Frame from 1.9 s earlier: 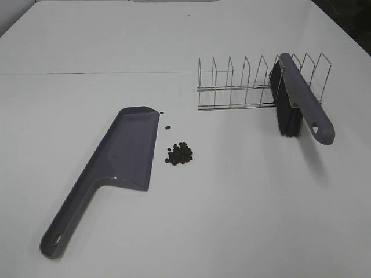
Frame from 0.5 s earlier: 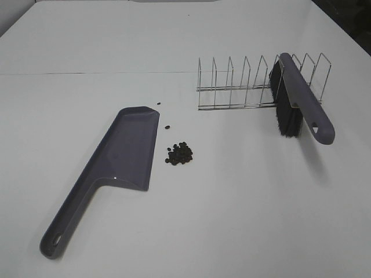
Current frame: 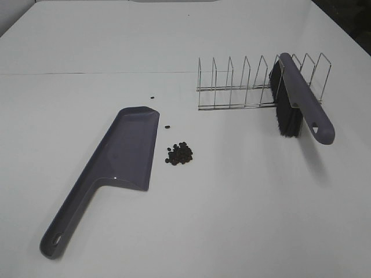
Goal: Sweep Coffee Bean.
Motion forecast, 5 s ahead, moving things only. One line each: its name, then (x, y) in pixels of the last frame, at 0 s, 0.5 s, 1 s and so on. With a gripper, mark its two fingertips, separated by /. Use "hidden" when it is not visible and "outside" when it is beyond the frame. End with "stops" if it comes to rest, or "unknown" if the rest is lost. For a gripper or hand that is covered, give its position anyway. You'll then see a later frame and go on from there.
left gripper: outside outside outside outside outside outside outside outside (26, 198)/(76, 205) (53, 199)/(99, 209) (63, 197)/(97, 206)

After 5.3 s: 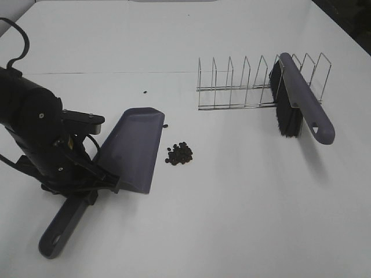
gray dustpan: (111, 171) (110, 170) (104, 167) (101, 168) (100, 168) (100, 168) (100, 168) (99, 168) (98, 167) stops
gray brush with black bristles: (299, 101) (299, 101) (299, 101) (299, 101) (299, 101) (299, 101) (299, 101) (302, 100) (313, 99) (323, 98) (320, 109)
left gripper: (70, 196)/(93, 204) (69, 195)/(92, 204) (61, 192)/(84, 200) (58, 191)/(81, 200) (57, 192)/(81, 200) (57, 192)/(81, 200) (57, 192)/(81, 200) (57, 192)/(80, 200) (56, 191)/(80, 199) (55, 191)/(79, 199) (55, 194)/(78, 202)
right gripper: outside outside outside outside outside (300, 78)/(336, 80) (284, 80)/(316, 79) (283, 98)/(314, 95) (294, 103)/(321, 100) (305, 108)/(328, 104) (303, 122)/(323, 118)

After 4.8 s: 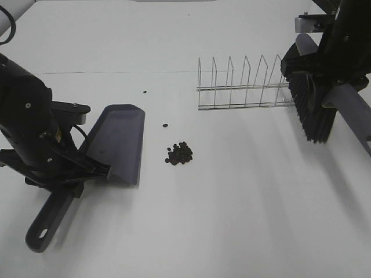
gray dustpan: (95, 165) (97, 172) (99, 175) (99, 174) (99, 173) (103, 169) (105, 170) (106, 170) stops
gray brush with black bristles: (329, 97) (306, 128) (274, 150) (195, 171) (143, 170) (148, 162) (177, 148) (207, 133) (238, 118) (219, 146) (175, 156)
pile of dark coffee beans: (180, 153) (180, 153) (180, 153) hidden (119, 163) (121, 163) (119, 161) (116, 160) (114, 158) stops
left gripper: (54, 191)/(78, 198) (55, 200)/(78, 208) (56, 202)/(79, 211) (57, 201)/(80, 210) (59, 197)/(81, 207) (65, 194)/(87, 204) (66, 194)/(88, 204) stops
right gripper: (312, 111)/(333, 107) (290, 139)/(308, 134) (259, 161)/(278, 155) (182, 183)/(203, 177) (127, 180)/(148, 178) (135, 172)/(155, 169) (164, 157)/(183, 153) (194, 141)/(213, 137) (225, 125)/(243, 120) (205, 155)/(225, 150) (159, 164)/(180, 161)

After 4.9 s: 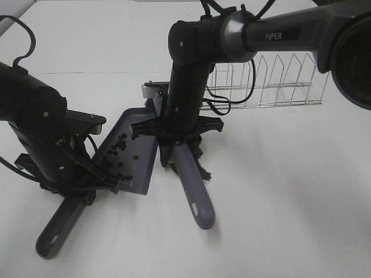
gray brush with black bristles: (180, 158) (144, 147) (166, 124) (191, 107) (247, 115) (270, 119) (293, 122) (303, 120) (288, 102) (283, 97) (281, 96)
right gripper: (163, 166)/(184, 163) (133, 153)/(152, 148) (155, 132)/(173, 126) (178, 116)/(197, 111) (231, 122)/(251, 118) (254, 128)/(273, 123) (277, 133)/(296, 128) (287, 132)/(305, 127) (276, 111)/(292, 107) (269, 106)/(286, 102) (262, 105)/(287, 102)

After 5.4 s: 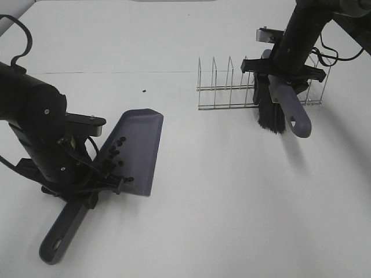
gray dustpan: (111, 173) (111, 173) (112, 174) (117, 169) (125, 160) stops
pile of dark coffee beans: (112, 161) (112, 161) (112, 161) (115, 159) (121, 155) stops
left gripper: (70, 200)/(93, 209) (71, 201)/(94, 209) (72, 202)/(95, 210) (78, 198)/(101, 205) (85, 188)/(109, 193) (63, 174)/(98, 179) outside outside outside outside outside
right gripper: (257, 104)/(288, 101) (260, 80)/(289, 80) (262, 57)/(291, 59) (268, 42)/(297, 46) (281, 40)/(312, 47) (328, 62)/(352, 67) outside outside outside outside outside

